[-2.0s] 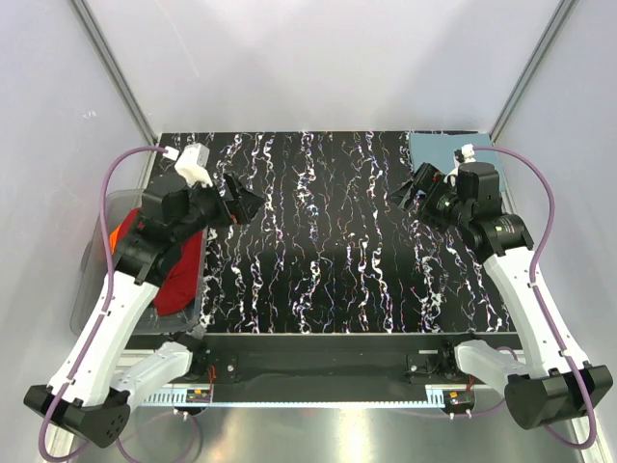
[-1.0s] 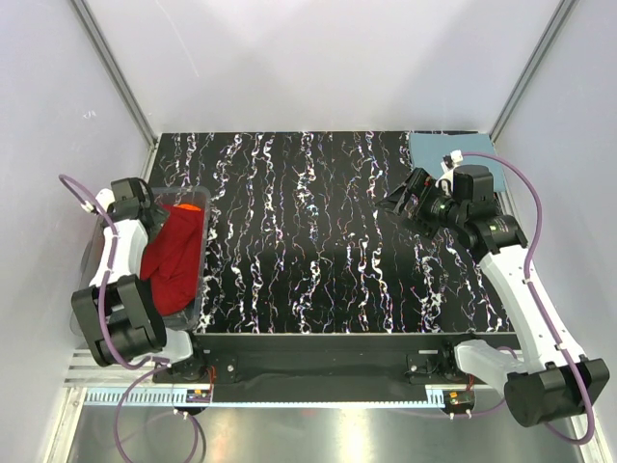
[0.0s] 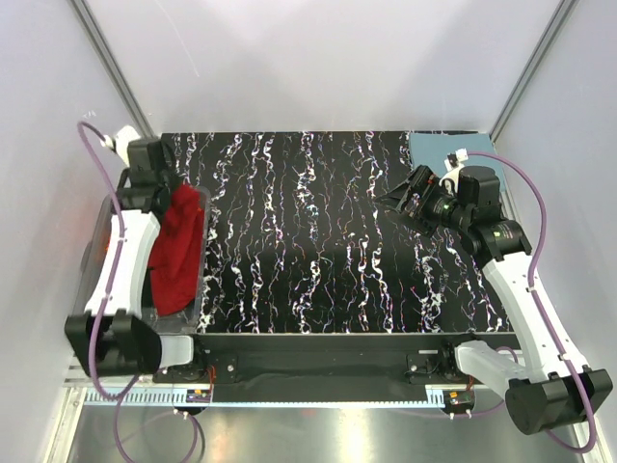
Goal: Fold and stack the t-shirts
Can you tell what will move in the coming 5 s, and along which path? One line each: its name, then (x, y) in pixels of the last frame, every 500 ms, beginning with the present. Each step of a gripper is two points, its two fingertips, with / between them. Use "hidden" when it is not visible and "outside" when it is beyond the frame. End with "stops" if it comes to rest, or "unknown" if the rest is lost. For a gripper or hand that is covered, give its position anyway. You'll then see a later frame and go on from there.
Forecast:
red t-shirt: (171, 249) (175, 163) (240, 196) (306, 230) (347, 251) (349, 243) (358, 206) (351, 238) (345, 262) stops
left gripper: (181, 188)/(177, 184) (176, 93)/(176, 78) (217, 156)/(211, 133) (257, 220)/(246, 189) (284, 265)/(272, 233) (285, 255)/(280, 247) (278, 203)/(275, 197) (271, 256)/(267, 245) (278, 280)/(271, 246) (262, 231)/(282, 228) (261, 225)/(272, 222)
right gripper: (375, 199)/(401, 221) (384, 199)/(409, 222) (392, 208)/(416, 234) (401, 217)/(423, 245) (411, 217)/(428, 244) (422, 209)/(428, 217) (444, 167)/(448, 173) (438, 215)/(444, 224) (419, 237)/(438, 260) (415, 214)/(433, 236) (406, 221)/(421, 239)

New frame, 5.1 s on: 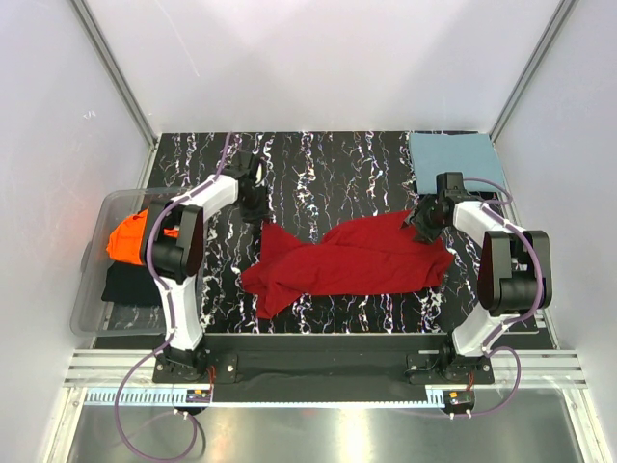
red t-shirt: (345, 262) (345, 262) (345, 262) (345, 250) (345, 247) (345, 247) (345, 247) (348, 243) (341, 219) (333, 196) (334, 221)
left gripper: (260, 223)/(269, 221) (261, 224)/(269, 222) (262, 225)/(269, 223) (260, 199)/(266, 197) (259, 203)/(265, 201) (260, 207)/(266, 205) (261, 209)/(267, 207) (256, 204)/(261, 202) (230, 168)/(231, 163) (189, 131)/(186, 123) (122, 143)/(117, 136)
right gripper: (404, 223)/(417, 240) (403, 220)/(417, 236) (406, 215)/(417, 231) (414, 192)/(428, 210) (417, 195)/(430, 212) (419, 198)/(430, 212) (421, 198)/(431, 210) (436, 194)/(443, 201) (466, 170)/(470, 175) (503, 150)/(505, 157) (556, 181)/(557, 189)

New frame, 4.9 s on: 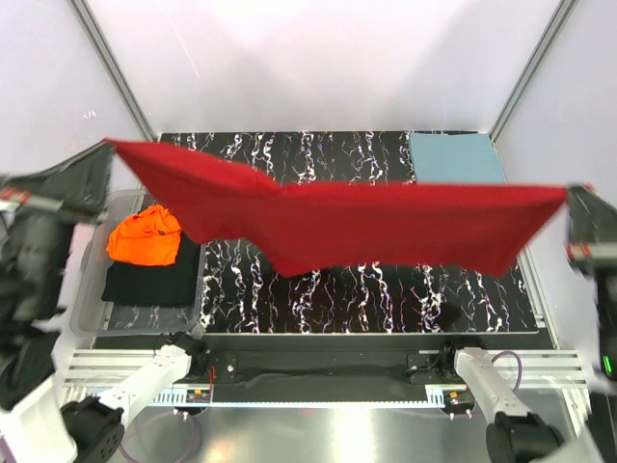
red t-shirt: (333, 214) (345, 265) (334, 229) (323, 192) (327, 239) (328, 241) (328, 240) stops
left gripper: (112, 147)/(107, 140) (191, 120)/(189, 112) (203, 166)/(202, 158) (214, 212)/(214, 205) (228, 260)/(230, 253) (231, 268)/(233, 261) (228, 260)/(230, 254) (230, 250)/(233, 245) (231, 239)/(237, 235) (230, 232)/(236, 229) (227, 232)/(232, 229)
right gripper: (568, 188)/(569, 196) (473, 130)/(477, 138) (467, 163)/(471, 171) (462, 197)/(465, 204) (443, 261)/(447, 268) (449, 267)/(453, 274) (448, 267)/(452, 274) (440, 258)/(444, 264) (437, 250)/(441, 256) (436, 244)/(440, 250) (436, 241)/(439, 247)

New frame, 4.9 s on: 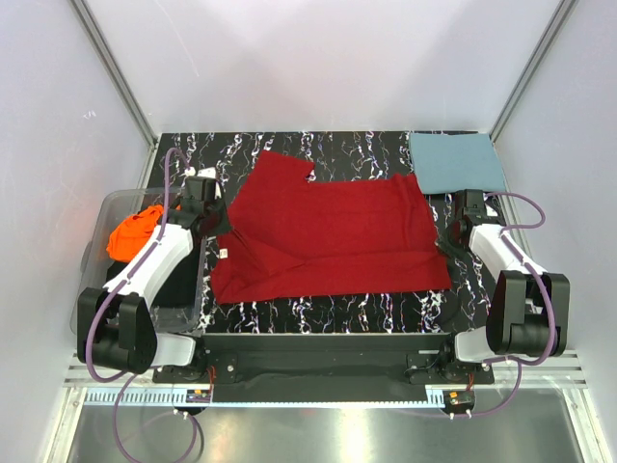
left gripper: (227, 232)/(231, 230) (228, 229)/(233, 226) (229, 223)/(234, 219) (235, 214)/(241, 211) (239, 210)/(245, 208) (242, 215)/(254, 213) (247, 233)/(268, 231) (251, 259)/(274, 254) (256, 260)/(278, 254) (259, 260)/(278, 255) (268, 253)/(279, 250)
right gripper: (436, 242)/(440, 248) (434, 236)/(438, 242) (433, 233)/(444, 248) (431, 250)/(448, 268) (431, 258)/(451, 277) (434, 254)/(452, 272) (434, 245)/(451, 262) stops

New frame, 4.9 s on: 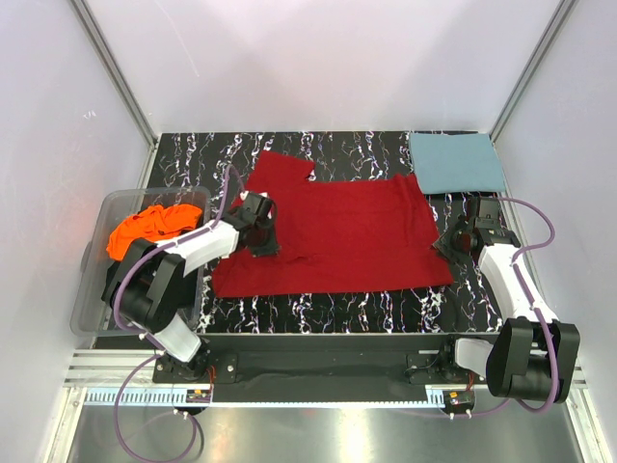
left gripper: (266, 256)/(278, 253) (279, 236)/(287, 233) (293, 223)/(301, 221) (279, 225)/(292, 225) (250, 256)/(270, 256) (232, 287)/(256, 286) (235, 291)/(258, 291) (242, 282)/(266, 280) (239, 287)/(265, 278) (234, 292)/(258, 280) (236, 292)/(260, 281)
right gripper: (433, 244)/(450, 261) (432, 245)/(449, 261) (430, 246)/(448, 262) (426, 247)/(445, 263) (423, 259)/(442, 272) (436, 265)/(450, 283) (446, 269)/(461, 287) (447, 262)/(460, 279) (431, 259)/(444, 271) (436, 272)/(449, 290) (441, 276)/(453, 294)

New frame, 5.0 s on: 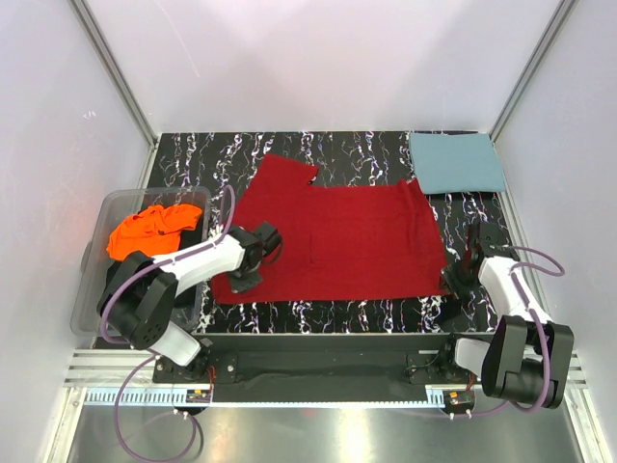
left gripper: (236, 292)/(260, 281) (235, 290)/(259, 278) (233, 285)/(257, 274) (247, 249)/(272, 242) (270, 254)/(291, 242) (272, 257)/(292, 243) (267, 250)/(285, 237) (265, 245)/(283, 233) (262, 240)/(279, 228) (244, 208)/(263, 201) (237, 172)/(255, 168)
right gripper: (441, 276)/(453, 294) (438, 269)/(451, 288) (444, 267)/(458, 285) (440, 217)/(456, 232) (422, 186)/(438, 196) (417, 179)/(431, 184) (414, 178)/(425, 182) (415, 181)/(422, 182) (415, 181)/(421, 181) (421, 178)/(426, 179) (423, 179)/(429, 181)

